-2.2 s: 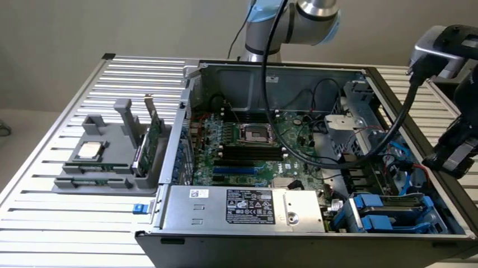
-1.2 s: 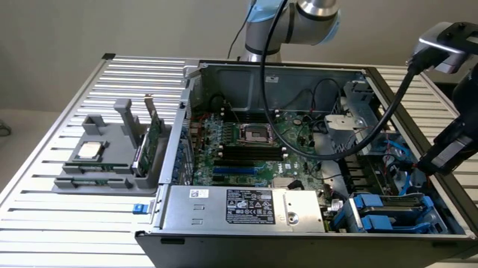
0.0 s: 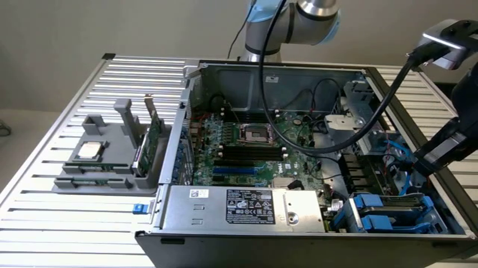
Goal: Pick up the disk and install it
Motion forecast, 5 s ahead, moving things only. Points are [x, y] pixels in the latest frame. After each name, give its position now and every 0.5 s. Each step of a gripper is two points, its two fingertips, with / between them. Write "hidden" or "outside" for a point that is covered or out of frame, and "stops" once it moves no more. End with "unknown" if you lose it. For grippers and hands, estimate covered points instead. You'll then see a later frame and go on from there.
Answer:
gripper: [423, 169]/[422, 169] [422, 169]/[422, 169] [422, 170]/[422, 170] [422, 170]/[421, 170] [426, 168]/[416, 172] [428, 168]/[415, 173] [429, 169]/[415, 173] [430, 169]/[415, 173] [431, 170]/[416, 172] [432, 170]/[417, 173] [433, 172]/[417, 174]

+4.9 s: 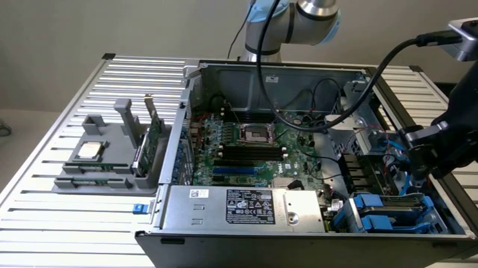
gripper: [433, 172]/[417, 173] [434, 175]/[417, 175] [433, 179]/[417, 178] [430, 180]/[413, 179] [426, 182]/[409, 180] [425, 183]/[407, 181] [422, 183]/[405, 180] [419, 178]/[402, 175] [416, 171]/[399, 169] [413, 166]/[397, 164] [414, 164]/[398, 162]

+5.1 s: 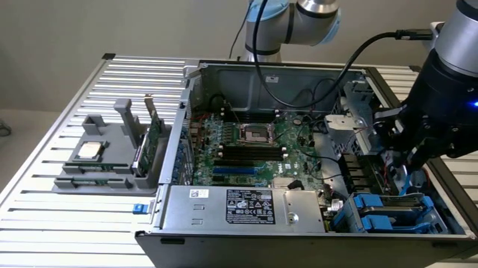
gripper: [414, 164]/[398, 162] [417, 164]/[400, 162] [417, 165]/[401, 163] [419, 167]/[403, 165] [421, 171]/[404, 168] [422, 173]/[405, 170] [422, 176]/[405, 174] stops

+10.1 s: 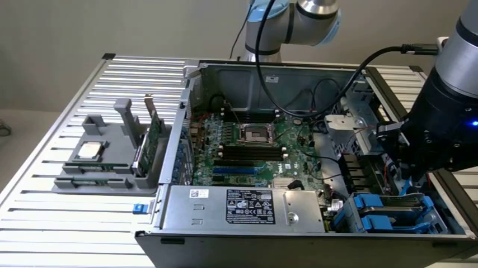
red and black power cable: [418, 172] [418, 172] [418, 172] [418, 172] [417, 173] [417, 173] [417, 174] [417, 176] [416, 178] [416, 180] [415, 183]
gripper: [413, 175]/[407, 174] [413, 175]/[407, 174] [412, 175]/[406, 174] [411, 175]/[406, 174] [411, 174]/[405, 173] [411, 174]/[406, 173] [411, 177]/[406, 176] [407, 174]/[402, 173] [405, 174]/[399, 173] [406, 178]/[401, 177] [404, 180]/[398, 179]

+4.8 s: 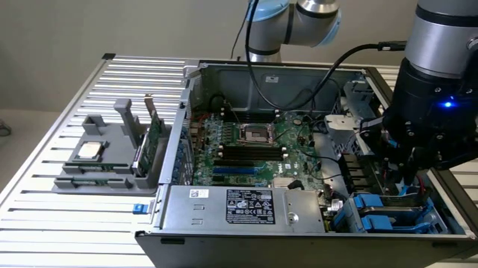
red and black power cable: [415, 182] [415, 184] [415, 186] [417, 188] [423, 188] [428, 188] stops
gripper: [405, 179]/[399, 178] [403, 181]/[397, 180] [402, 183]/[396, 181] [401, 183]/[395, 181] [401, 182]/[394, 181] [409, 184]/[385, 178] [414, 185]/[378, 176] [410, 185]/[374, 175] [406, 183]/[370, 173] stops

